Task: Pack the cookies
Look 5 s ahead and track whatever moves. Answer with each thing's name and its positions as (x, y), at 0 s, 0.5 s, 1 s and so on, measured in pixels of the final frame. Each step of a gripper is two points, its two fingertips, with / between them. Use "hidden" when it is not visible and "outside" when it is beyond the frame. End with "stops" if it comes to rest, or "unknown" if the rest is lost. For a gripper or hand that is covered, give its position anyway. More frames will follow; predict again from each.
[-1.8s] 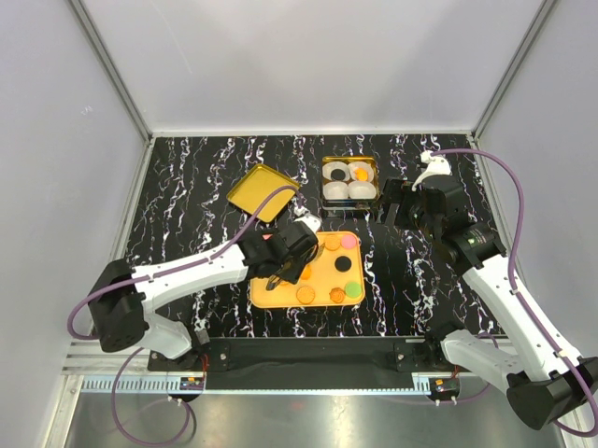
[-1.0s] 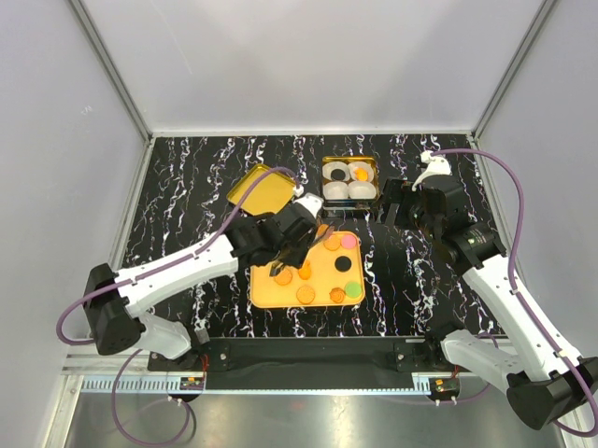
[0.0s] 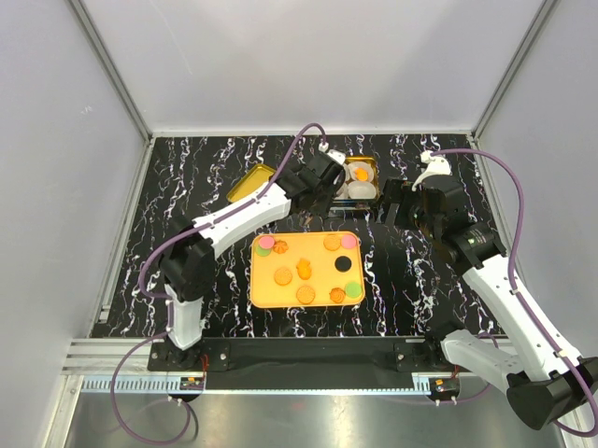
dark metal tongs: (325, 201) (325, 203) (324, 200) (319, 191) (300, 228) (303, 259) (306, 264) (310, 261) (310, 260) (309, 259) (307, 248)
left gripper: (320, 195)/(330, 203) (320, 196)/(330, 204) (318, 193)/(330, 203) (312, 185)/(324, 197) (295, 220)/(308, 233) (298, 251)/(311, 264) (303, 256)/(316, 268) (306, 253)/(319, 266) (306, 252)/(318, 264) (306, 251)/(316, 261) (304, 241)/(314, 251)

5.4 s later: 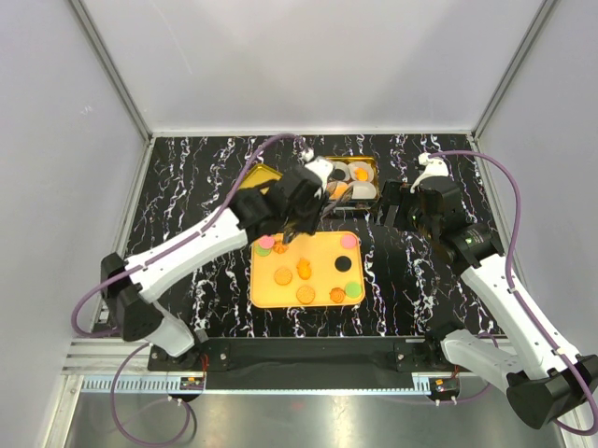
round orange biscuit: (339, 190) (354, 181) (360, 182) (359, 186) (358, 188) stops
dark metal tongs: (317, 214) (338, 200) (346, 197) (346, 199) (345, 200) (344, 196) (318, 183) (227, 191) (188, 203) (187, 217) (186, 223)
left gripper: (311, 208)/(321, 218) (333, 194)/(343, 204) (342, 191)/(351, 200) (342, 193)/(351, 202) (341, 193)/(352, 203) (339, 189)/(351, 201) (311, 179)/(323, 190) (217, 193)/(237, 189) (178, 204)/(197, 198) (178, 219)/(199, 211) (174, 221)/(205, 212)

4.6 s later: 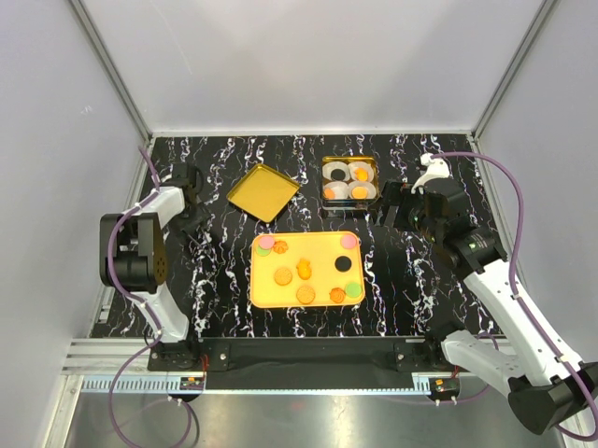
left gripper: (178, 223)/(200, 215) (173, 220)/(206, 211) (172, 194)/(200, 185) (219, 197)/(241, 179) (231, 206)/(251, 187) (237, 209)/(253, 191) (239, 204)/(251, 190) (236, 196)/(242, 188) (237, 198)/(241, 192) (238, 196)/(241, 189) (240, 193)/(242, 187)
right gripper: (376, 224)/(391, 230) (376, 224)/(391, 230) (370, 219)/(385, 225) (353, 199)/(371, 206) (347, 194)/(366, 203) (344, 195)/(364, 203) (340, 194)/(360, 202) (327, 187)/(346, 189) (305, 176)/(325, 180) (292, 183)/(313, 184) (286, 182)/(306, 181)

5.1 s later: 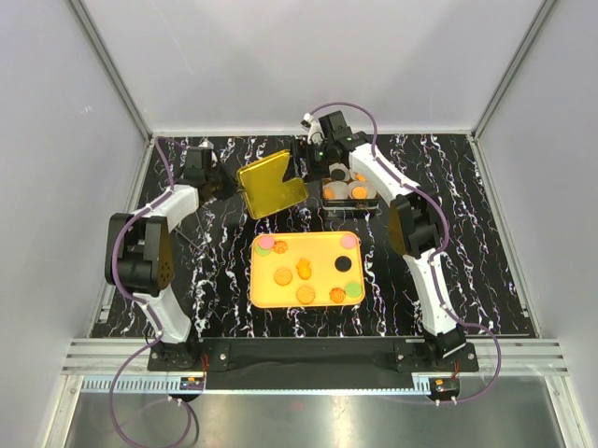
snowman tin lid with gold inside: (273, 184) (279, 183) (282, 181) (287, 182) (302, 172) (313, 164) (316, 163) (316, 163) (321, 158) (329, 153) (341, 157)
left gripper: (241, 192)/(243, 187) (249, 189)/(250, 184) (254, 187)/(254, 183) (255, 185)/(254, 173) (281, 198)/(260, 165) (286, 207)/(285, 182) (279, 198)/(300, 179) (291, 194)/(310, 174) (300, 191)/(320, 172) (310, 184)/(330, 166) (335, 168)/(342, 159)
right gripper: (284, 181)/(305, 180) (286, 181)/(303, 178) (293, 173)/(305, 173) (298, 174)/(310, 174) (314, 167)/(325, 168) (326, 160)/(336, 161) (330, 159)/(340, 160) (331, 161)/(343, 162) (331, 153)/(350, 159) (339, 137)/(365, 151) (379, 105)/(406, 122)

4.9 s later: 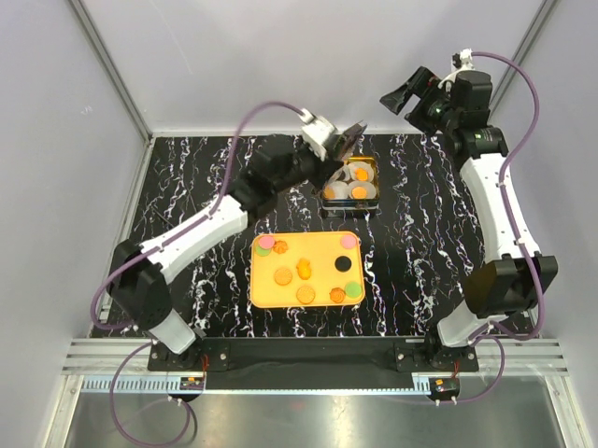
snowman tin lid with gold inside: (338, 157) (358, 160) (354, 163) (354, 167) (355, 170) (354, 172) (353, 172) (351, 172) stops
left gripper: (334, 170)/(342, 161) (345, 154)/(346, 148) (340, 157)/(342, 150) (338, 160)/(342, 154) (338, 163)/(342, 157) (337, 165)/(341, 159) (335, 166)/(339, 160) (333, 167)/(336, 161) (327, 170)/(331, 162) (320, 175)/(325, 165) (317, 181)/(320, 166)
right gripper: (380, 101)/(407, 119) (373, 131)/(394, 145) (372, 145)/(391, 161) (365, 159)/(387, 172) (365, 156)/(386, 171) (364, 158)/(386, 172) (363, 163)/(384, 177) (363, 169)/(382, 182) (364, 171)/(382, 184) stops

